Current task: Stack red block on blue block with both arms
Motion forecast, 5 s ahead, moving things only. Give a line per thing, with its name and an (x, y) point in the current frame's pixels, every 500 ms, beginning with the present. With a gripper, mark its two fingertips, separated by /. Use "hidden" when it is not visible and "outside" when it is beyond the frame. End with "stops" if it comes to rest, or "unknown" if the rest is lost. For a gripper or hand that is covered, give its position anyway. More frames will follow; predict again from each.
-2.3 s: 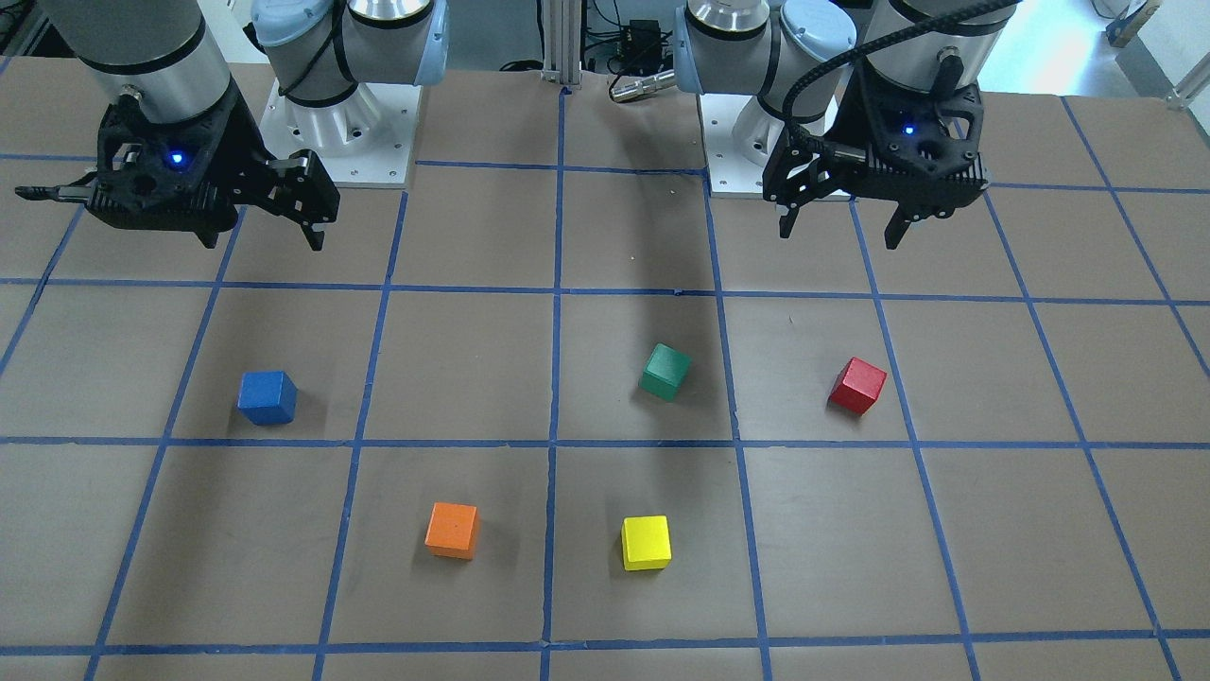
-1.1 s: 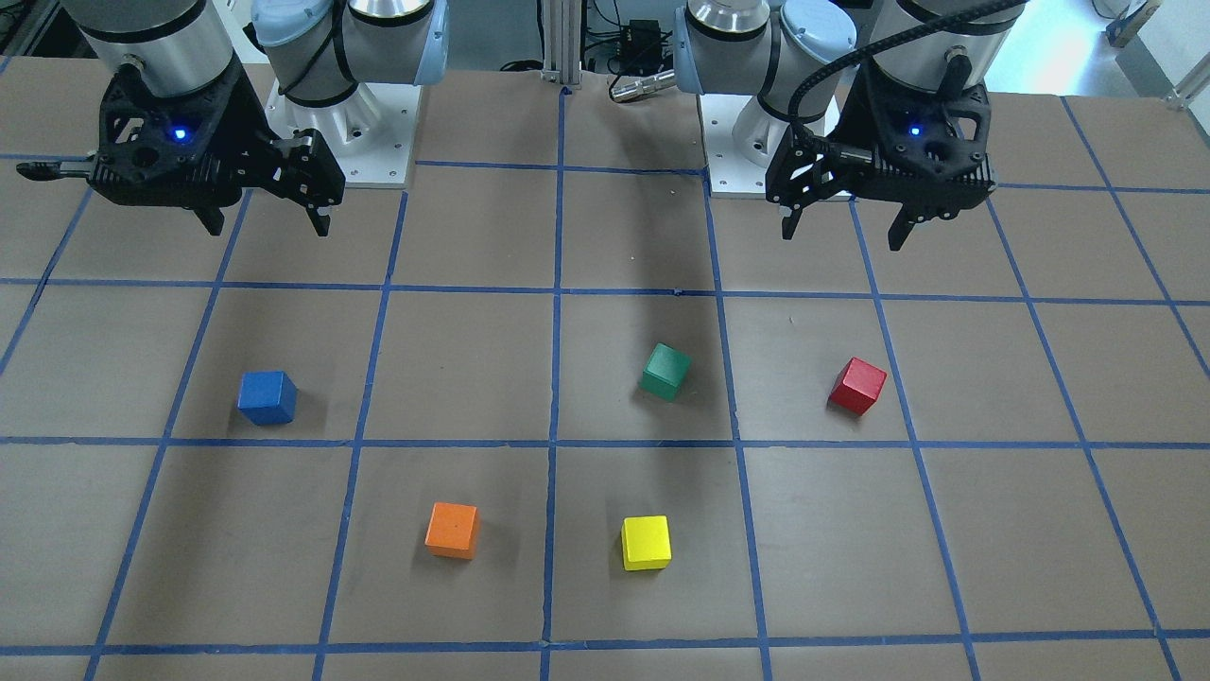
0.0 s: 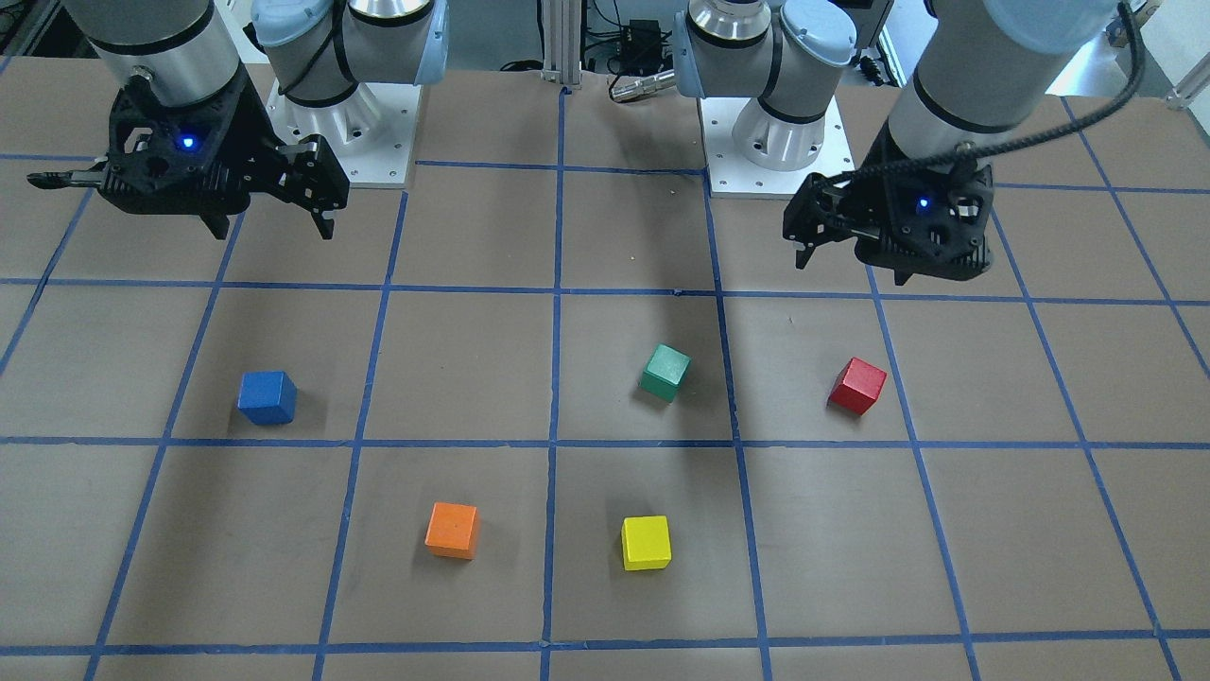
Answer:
red block: (856, 386) (856, 386) (856, 386) (856, 386) (855, 387) (844, 391) (831, 396) (817, 401) (719, 412) (617, 423) (557, 439)
robot's left gripper: (896, 279)/(807, 265) (915, 321)/(837, 304) (906, 352)/(838, 334) (890, 369)/(827, 348) (889, 385)/(828, 361) (883, 393)/(824, 370) (874, 398)/(838, 385) (831, 406)/(790, 397) (691, 405)/(648, 398) (616, 418)/(574, 415) (586, 442)/(546, 440)

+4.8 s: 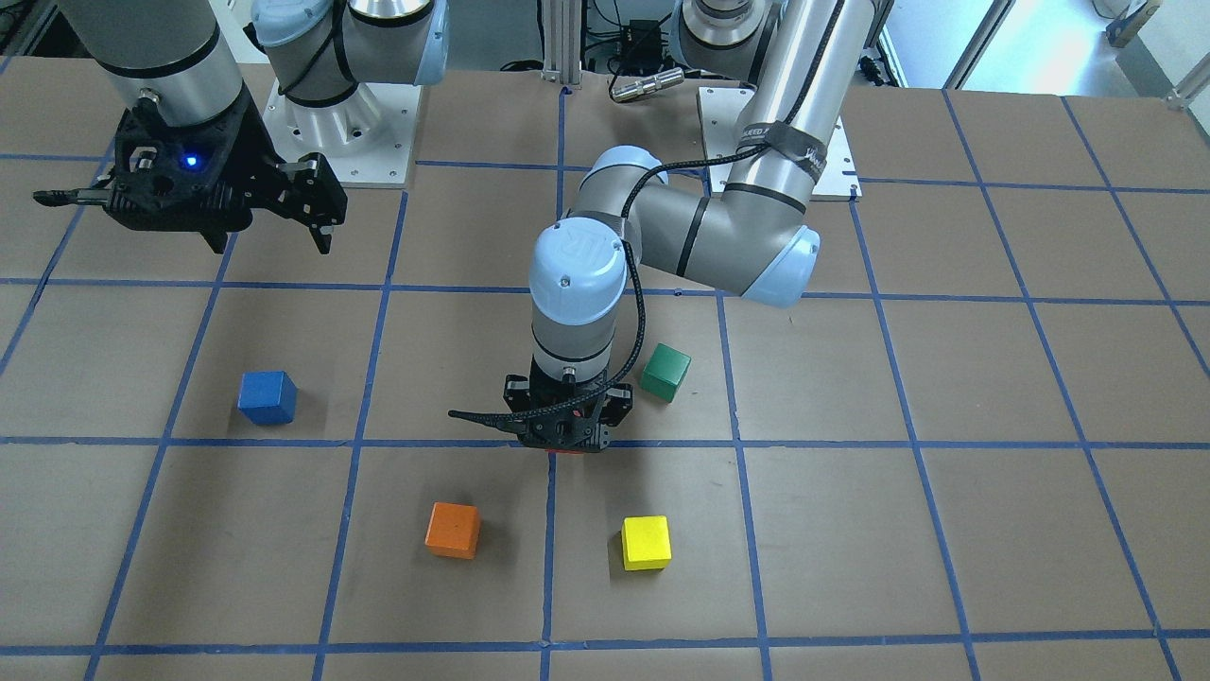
red block: (558, 429) (555, 452) (554, 467) (554, 467) (554, 467) (554, 467) (554, 467) (554, 467) (554, 467) (539, 462) (522, 457)
robot's left gripper: (594, 431)/(553, 428) (582, 453)/(542, 450) (616, 454)/(544, 451) (706, 428)/(624, 423) (837, 327)/(744, 312) (882, 252)/(785, 233) (911, 245)/(817, 238) (906, 240)/(811, 237) stops
robot's right gripper: (324, 248)/(229, 248) (326, 250)/(232, 249) (320, 252)/(225, 250) (305, 262)/(209, 256) (367, 332)/(277, 326) (484, 397)/(404, 393) (546, 435)/(471, 429) (583, 449)/(511, 447) (589, 458)/(520, 457) (583, 461)/(535, 460) (572, 461)/(528, 459)

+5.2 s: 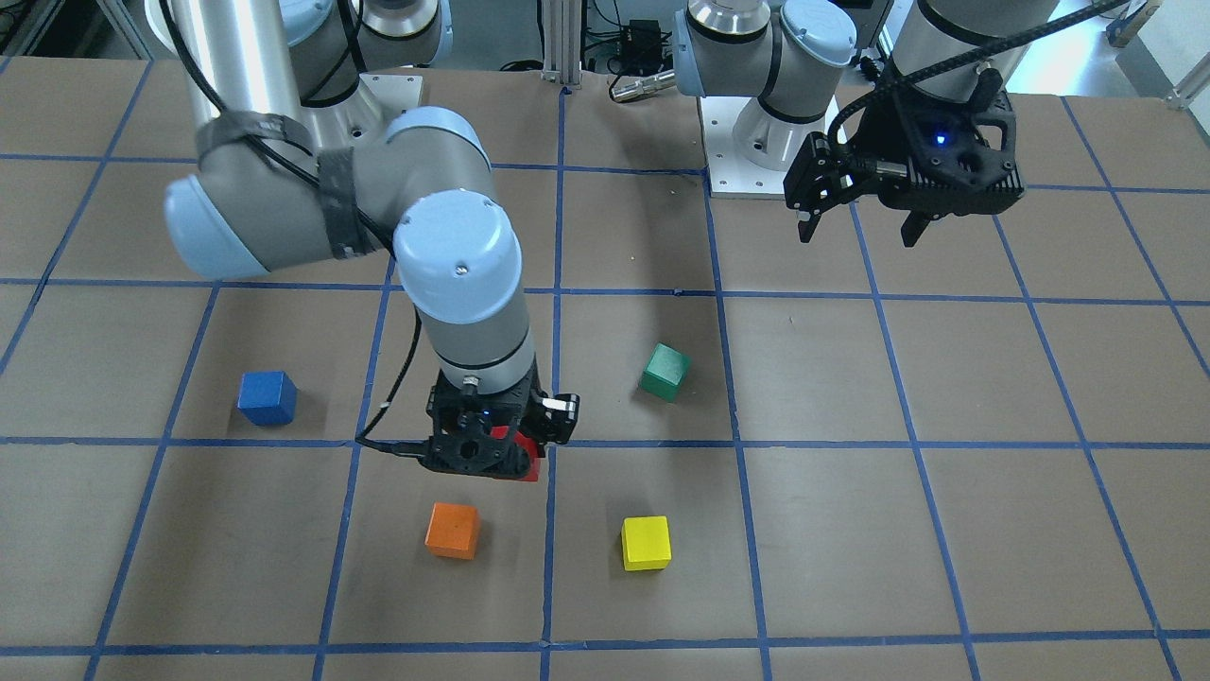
red block: (514, 454) (355, 407) (272, 410) (216, 417) (226, 408) (236, 400) (242, 391) (248, 383) stops
robot's right gripper: (541, 448)/(495, 444) (383, 400)/(331, 394) (269, 389)/(218, 388) (249, 414)/(200, 416) (266, 405)/(221, 409) (262, 395)/(217, 400) (269, 383)/(224, 387) (274, 377)/(230, 381) stops

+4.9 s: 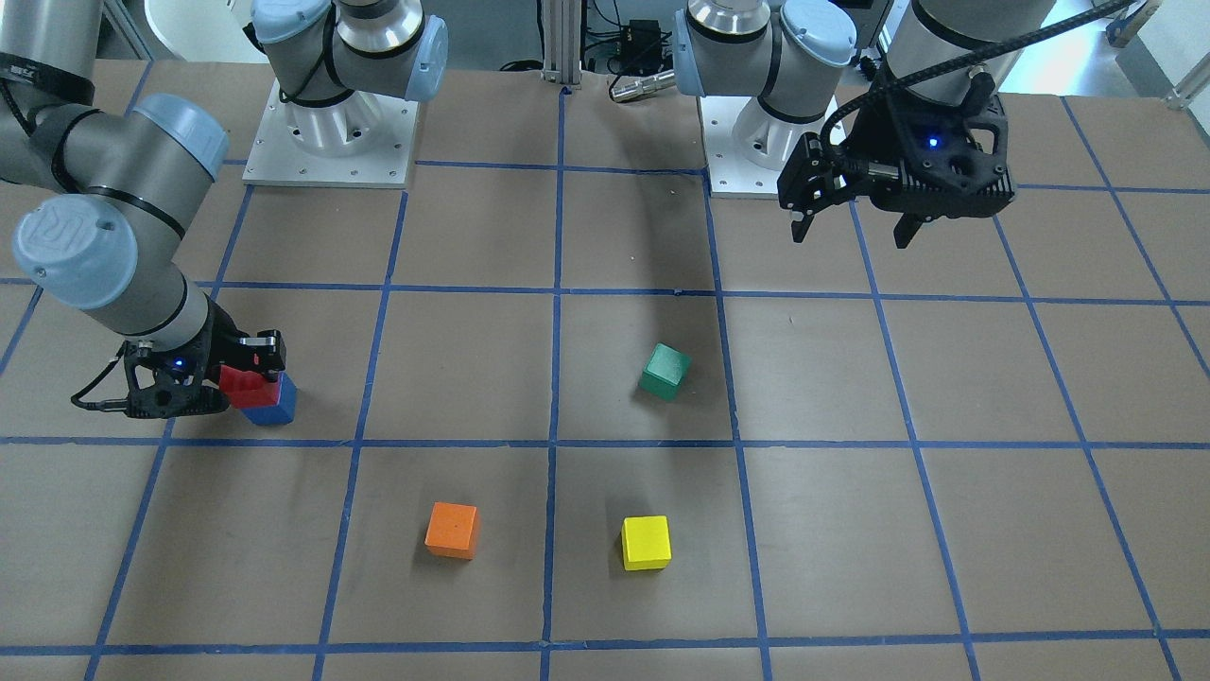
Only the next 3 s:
robot's right gripper: (274, 375)/(228, 379) (274, 369)/(198, 375) (245, 339)/(158, 340) (289, 290)/(191, 285) (344, 261)/(247, 259) (364, 233)/(271, 235) (362, 223)/(271, 225)

